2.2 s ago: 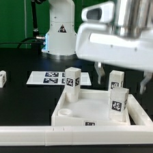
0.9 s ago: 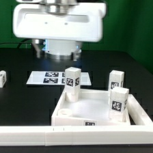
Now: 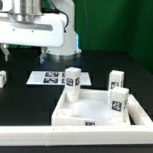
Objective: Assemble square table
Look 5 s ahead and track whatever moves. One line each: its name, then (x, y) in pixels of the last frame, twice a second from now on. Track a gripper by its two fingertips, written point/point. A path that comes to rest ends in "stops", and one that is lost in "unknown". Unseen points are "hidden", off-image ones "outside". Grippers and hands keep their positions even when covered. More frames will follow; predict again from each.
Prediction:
white table leg: (1, 79) (1, 79) (1, 79) (1, 79) (1, 79) (1, 79) (1, 79) hidden hidden (2, 78) (3, 71)
gripper: (12, 63)/(36, 64) (2, 64)/(26, 65) outside/(6, 67) outside/(8, 73) outside/(7, 76) outside/(1, 77) outside/(7, 76) outside/(11, 82) outside/(8, 82) outside/(5, 81) outside/(8, 71)

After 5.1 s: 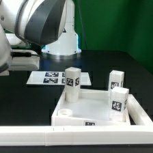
white table leg: (4, 70) (3, 70) (3, 70) (7, 72) (17, 76) (33, 82) (41, 85) (55, 86) (63, 87) (66, 88) (65, 90)
gripper: outside/(8, 71) outside/(9, 64) outside/(10, 63) outside/(5, 63) (10, 67)/(24, 67) (15, 68)/(29, 69) (35, 70)/(50, 71) (53, 67)/(69, 67) (55, 69)/(70, 69) (62, 71)/(76, 70) (59, 72)/(74, 72)

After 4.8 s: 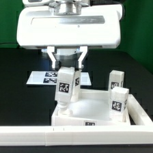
white table leg: (65, 88) (66, 92) (67, 96) (68, 97) stops
gripper: (60, 71)/(75, 71) (62, 74)/(76, 74) (63, 79)/(77, 80) (64, 82)/(78, 82) (61, 82)/(81, 83) (50, 80)/(81, 81) (46, 69)/(78, 69) (46, 72)/(78, 70) (47, 73)/(79, 72) (51, 85)/(83, 86) (53, 89)/(78, 89)

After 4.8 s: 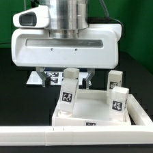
white table leg: (68, 97) (68, 97) (68, 97) (69, 97) (72, 98) (75, 98) (76, 99) (76, 99) (75, 99) (74, 99) (76, 99)
white square tabletop: (91, 109) (92, 109) (93, 109) (94, 109) (95, 108) (96, 108) stops
white table leg: (114, 87) (114, 87) (114, 87) (114, 87) (112, 86) (111, 85) stops
white table leg: (119, 104) (120, 104) (121, 103) (122, 103) (124, 102) (126, 101) stops
gripper: (50, 88)/(82, 88) (59, 89)/(73, 89) (60, 89)/(73, 90) (65, 88)/(75, 91) (73, 89)/(76, 93) (70, 86)/(82, 96) (65, 88)/(90, 93) (60, 90)/(91, 90) (64, 90)/(85, 89) (68, 90)/(82, 91) (73, 89)/(81, 93)

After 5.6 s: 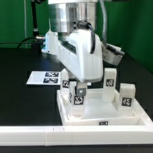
gripper: (75, 89)/(80, 94) (65, 89)/(88, 95) (61, 90)/(91, 94) (62, 92)/(93, 92) (70, 92)/(84, 92) (71, 92)/(84, 94) (75, 92)/(82, 96) (69, 90)/(89, 98) (62, 92)/(92, 95) (60, 96)/(90, 94) (66, 96)/(83, 94)

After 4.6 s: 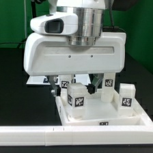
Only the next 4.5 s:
white table leg: (76, 101) (75, 101) (76, 102) (75, 102) (76, 103) (76, 103) (76, 103) (76, 103) (74, 103) (74, 104)
gripper: (60, 96)/(90, 94) (68, 96)/(81, 95) (70, 95)/(83, 97) (74, 95)/(82, 100) (68, 95)/(87, 101) (63, 95)/(94, 98) (60, 98)/(92, 96) (68, 97)/(82, 96) (67, 97)/(81, 98) (68, 97)/(78, 100)

